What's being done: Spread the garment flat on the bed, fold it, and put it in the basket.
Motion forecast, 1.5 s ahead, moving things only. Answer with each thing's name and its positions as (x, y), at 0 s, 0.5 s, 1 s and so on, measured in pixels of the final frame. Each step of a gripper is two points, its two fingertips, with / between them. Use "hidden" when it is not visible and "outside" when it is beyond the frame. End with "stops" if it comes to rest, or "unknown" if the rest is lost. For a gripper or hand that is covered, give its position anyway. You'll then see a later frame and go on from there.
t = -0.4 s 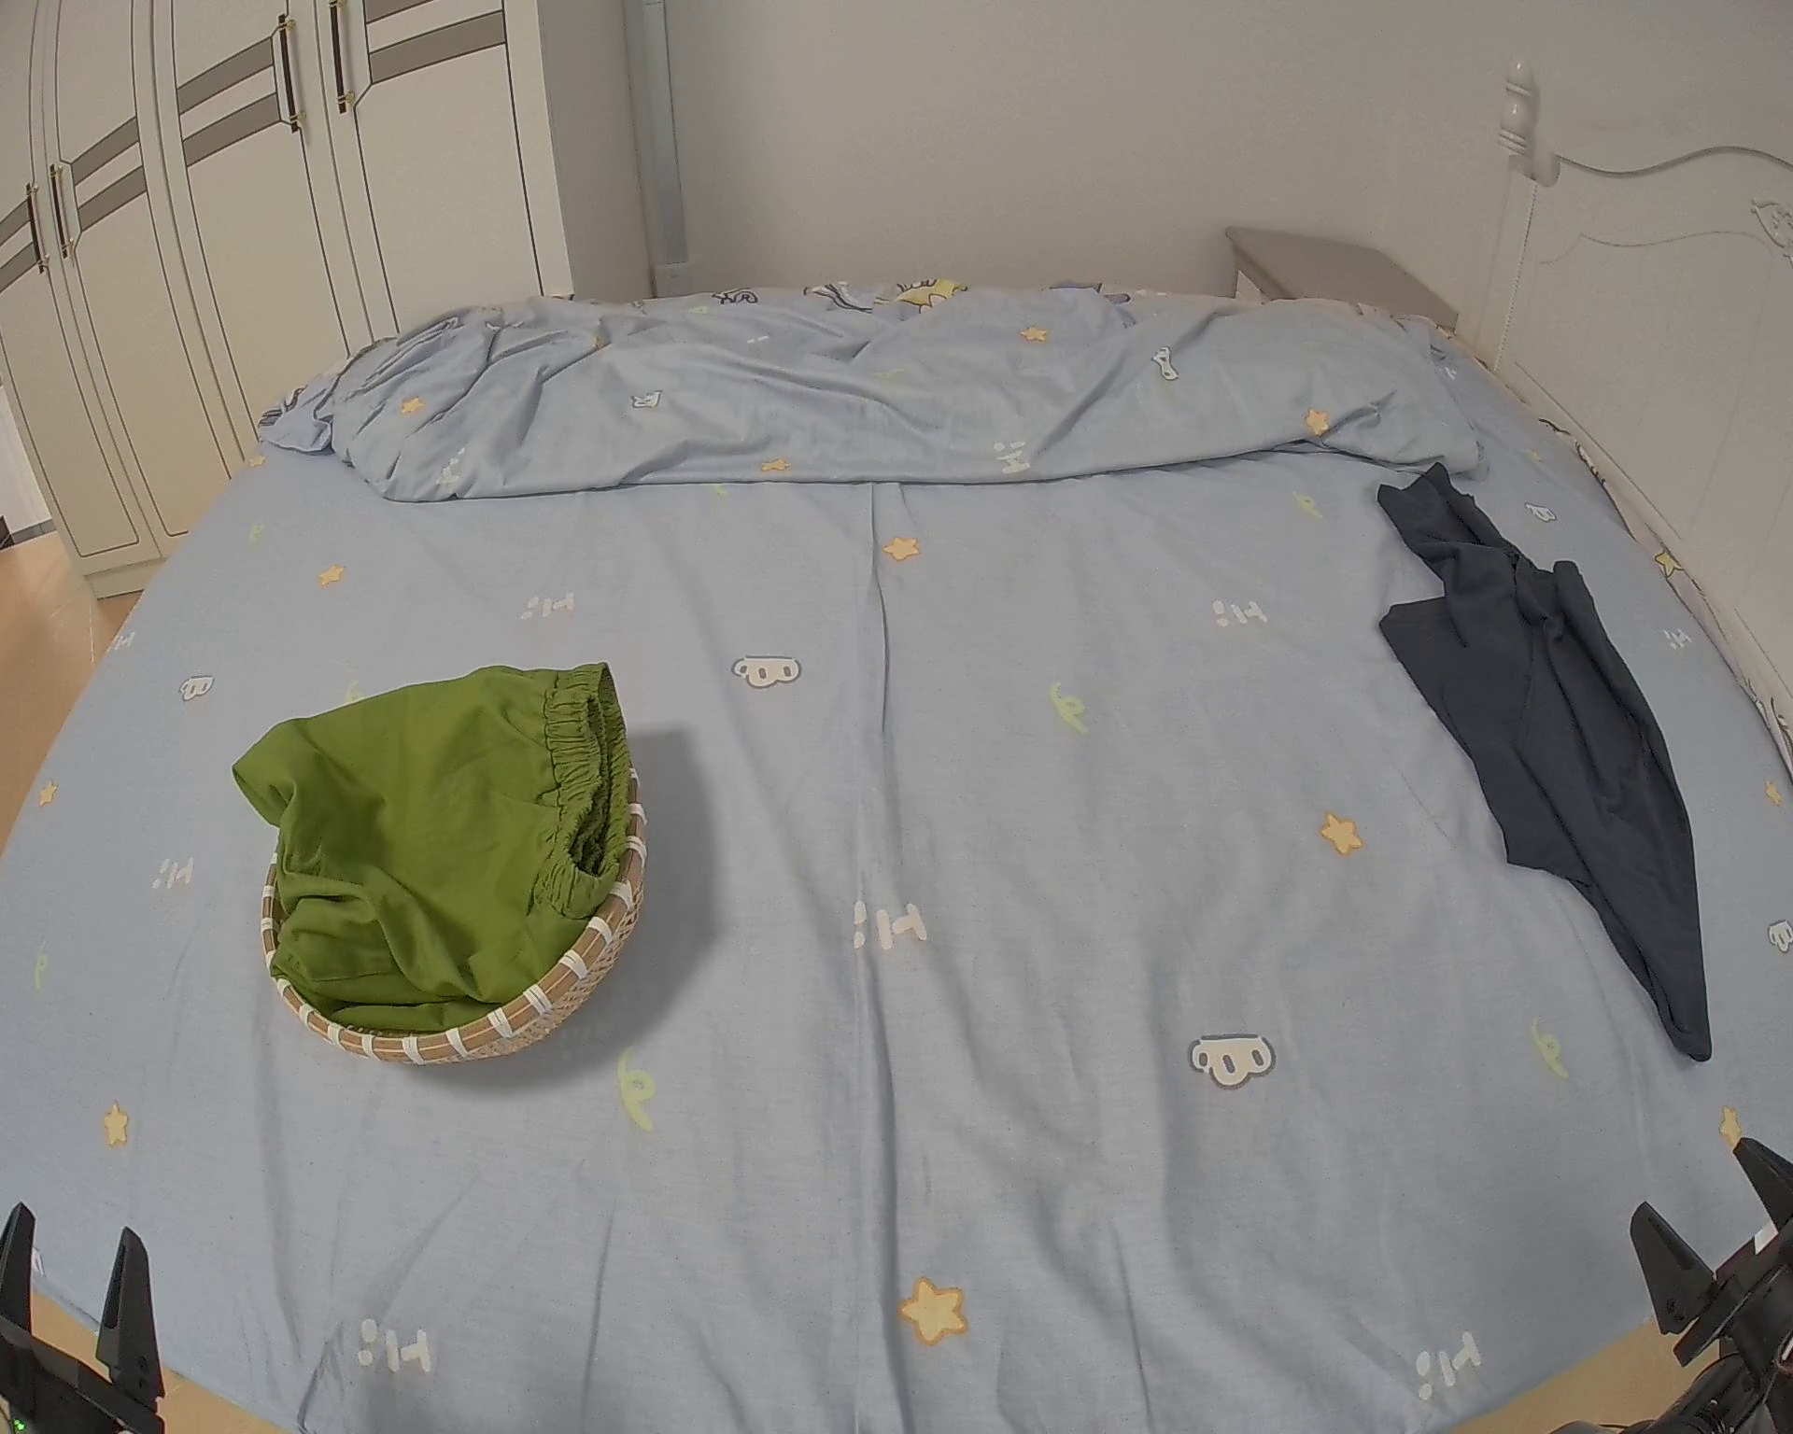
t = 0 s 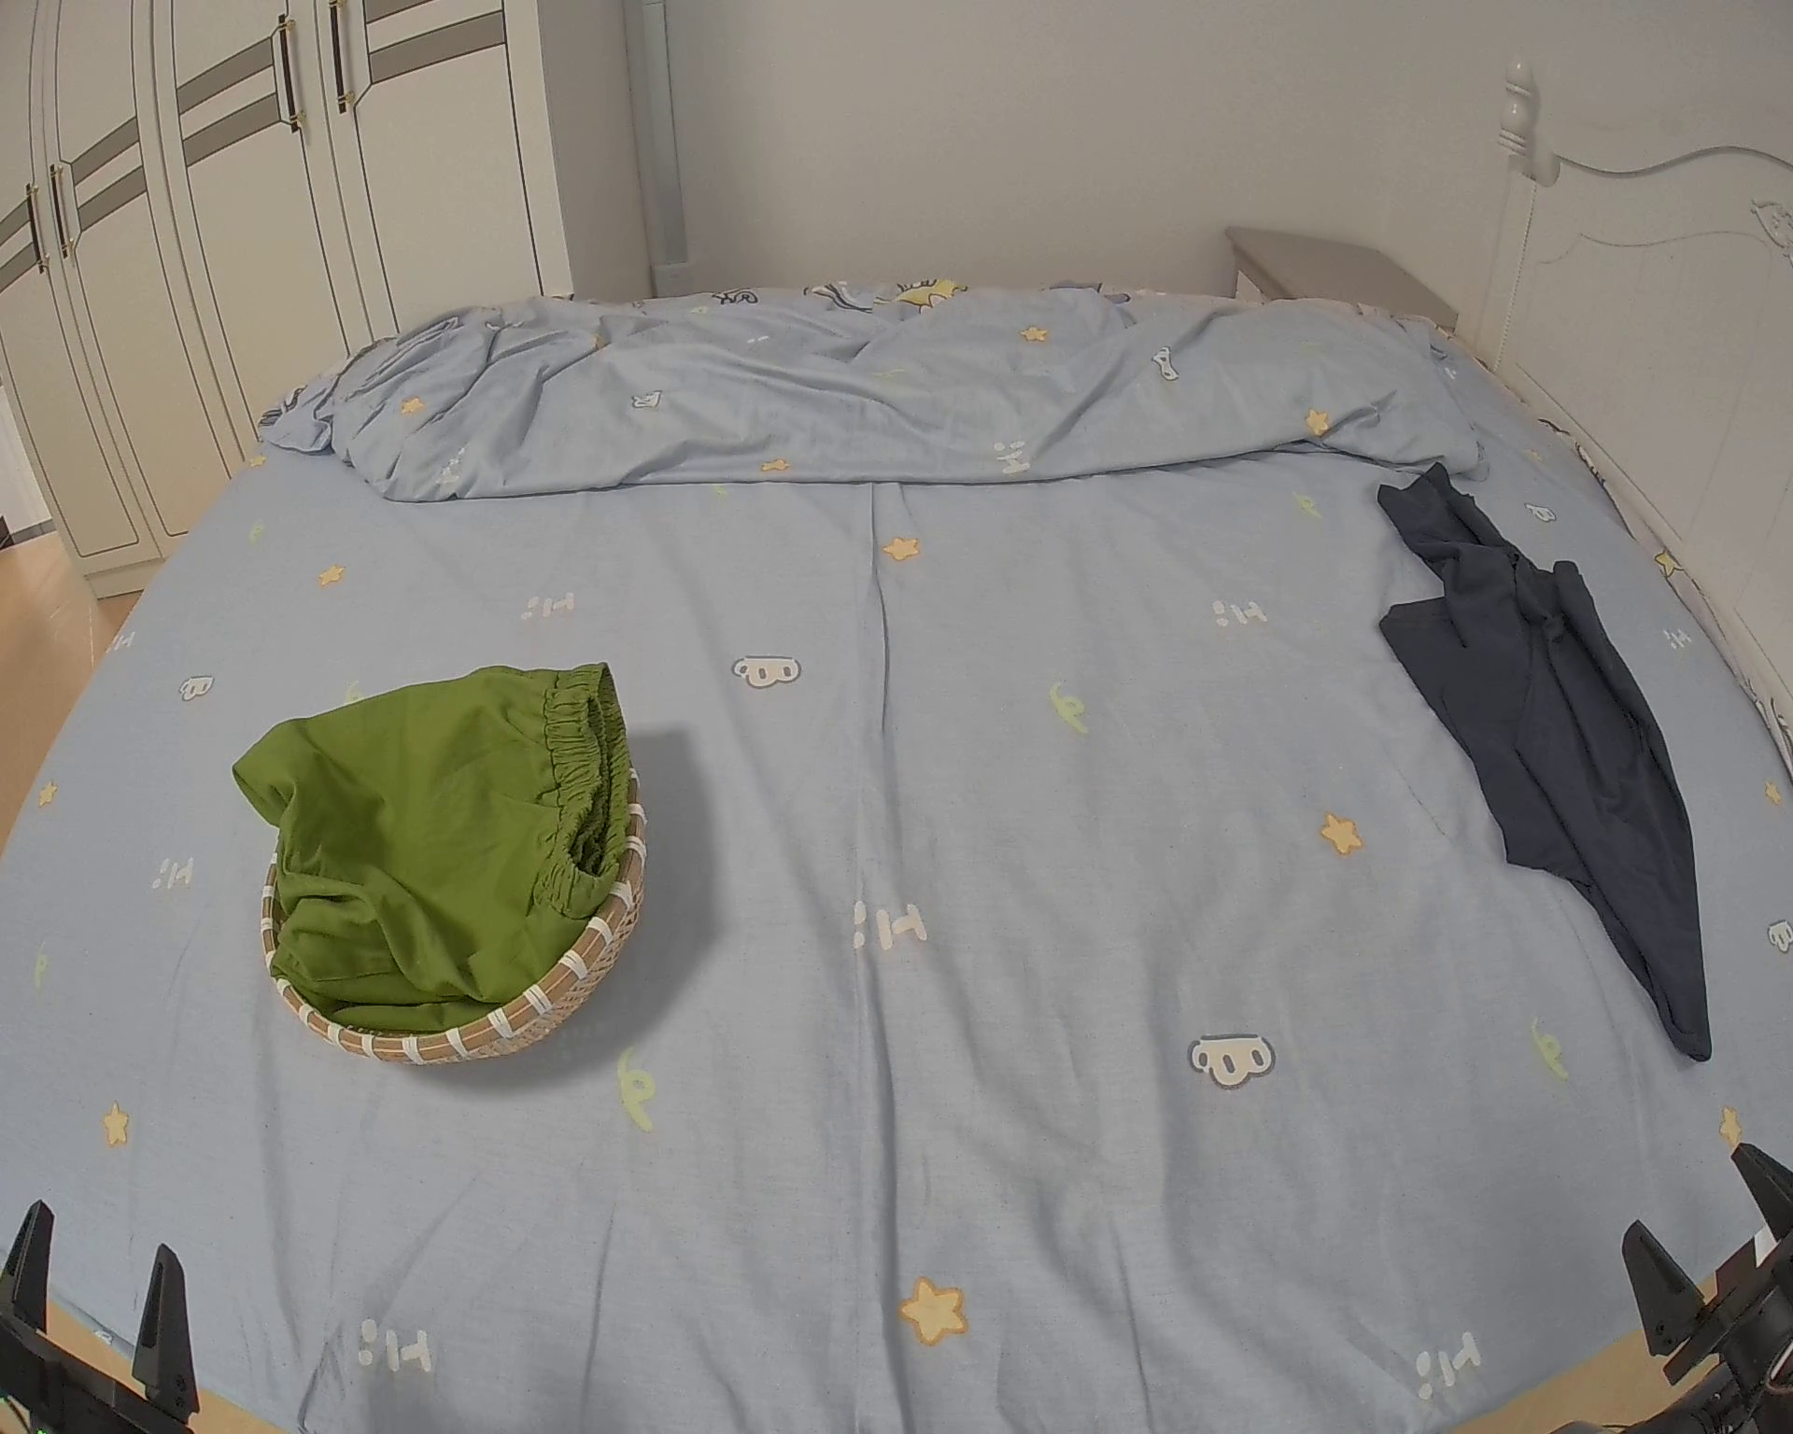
robot's left gripper: (48, 1200)/(170, 1247) (45, 1201)/(153, 1231) (78, 1200)/(206, 1270) (86, 1203)/(216, 1274)

